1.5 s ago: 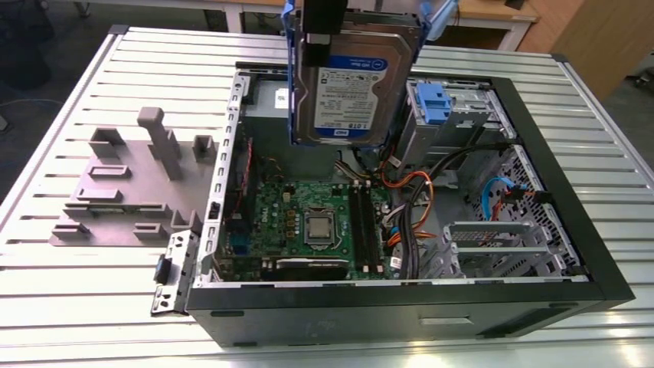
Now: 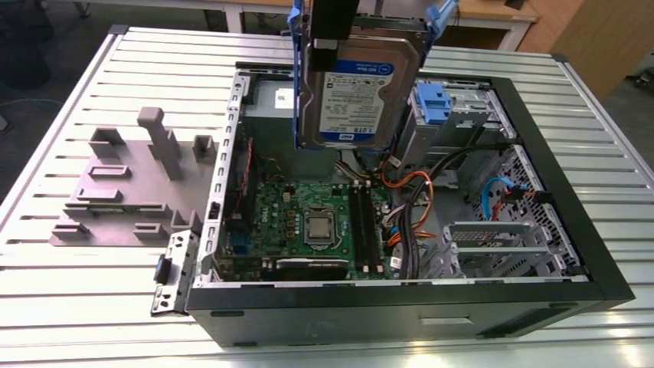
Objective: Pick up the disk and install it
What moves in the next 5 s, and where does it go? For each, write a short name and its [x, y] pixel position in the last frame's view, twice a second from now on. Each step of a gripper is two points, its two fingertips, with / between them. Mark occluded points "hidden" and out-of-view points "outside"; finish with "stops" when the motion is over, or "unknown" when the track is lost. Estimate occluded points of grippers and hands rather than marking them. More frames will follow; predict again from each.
hard disk in blue caddy: [358, 83] [359, 86] [360, 89] [361, 92] [363, 95] [369, 96] [376, 97] [382, 98] [389, 98] [395, 99] [402, 99]
gripper: [319, 49]/[320, 68] [319, 52]/[320, 71] [319, 55]/[320, 75] [320, 58]/[320, 78] [322, 60]/[322, 80] [327, 61]/[328, 81] [333, 61]/[335, 81] [341, 62]/[343, 82] [350, 62]/[352, 82] [359, 63]/[362, 83] [366, 64]/[369, 83]

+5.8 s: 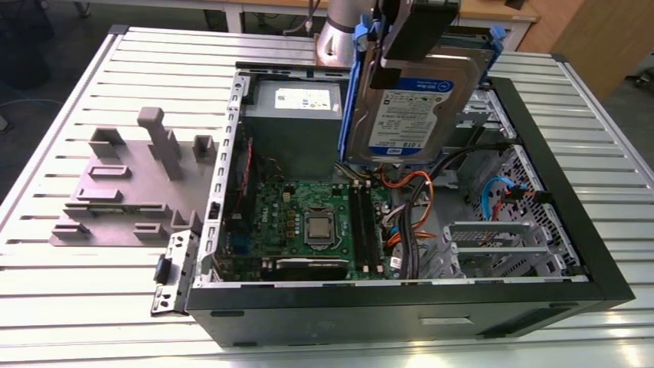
hard disk in blue caddy: [412, 100] [415, 103] [417, 106] [420, 108] [423, 114] [426, 120] [429, 127] [433, 133] [438, 140] [443, 146] [449, 151]
gripper: [376, 64]/[379, 84] [379, 65]/[383, 85] [380, 67]/[384, 87] [382, 72]/[386, 93] [383, 78]/[388, 99] [386, 84]/[390, 105] [389, 89]/[393, 111] [391, 95]/[396, 118] [396, 102]/[401, 126] [401, 108]/[406, 132] [409, 112]/[414, 137]

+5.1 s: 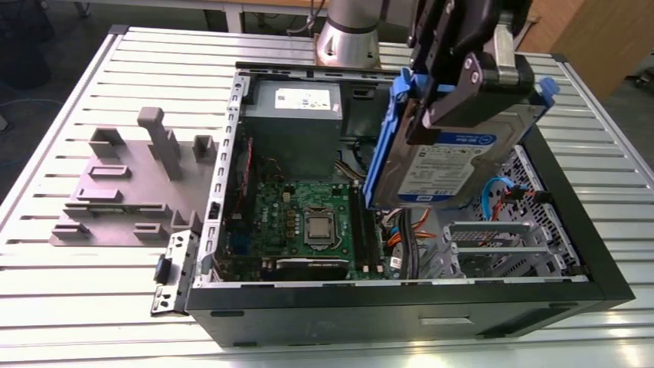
hard disk in blue caddy: [451, 152] [458, 159] [464, 166] [473, 169] [485, 171] [500, 174] [515, 177] [527, 180] [535, 183] [542, 187] [549, 189]
gripper: [411, 113]/[417, 138] [421, 118]/[428, 142] [424, 129]/[431, 155] [429, 132]/[437, 158] [448, 135]/[457, 161] [468, 139]/[478, 165] [480, 143]/[490, 169] [496, 146]/[507, 171] [507, 152]/[518, 178] [511, 155]/[523, 181] [517, 156]/[529, 183]

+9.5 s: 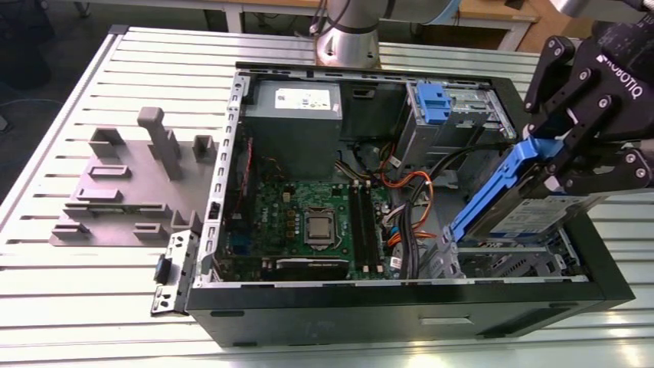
gripper: [519, 166]/[530, 191] [517, 168]/[528, 193] [516, 170]/[527, 195] [515, 172]/[526, 197] [515, 174]/[525, 199] [514, 175]/[524, 201] stops

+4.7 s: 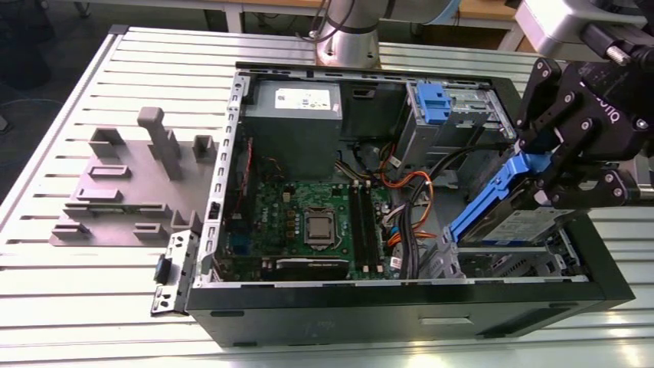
hard disk in blue caddy: [542, 204] [542, 204] [527, 217] [489, 248] [481, 255] stops
gripper: [513, 179]/[523, 203] [513, 179]/[523, 204] [513, 178]/[523, 204] [510, 172]/[526, 210] [507, 177]/[521, 214] [502, 184]/[515, 218] [500, 198]/[506, 215] [499, 211]/[499, 211] [495, 216]/[495, 216] stops

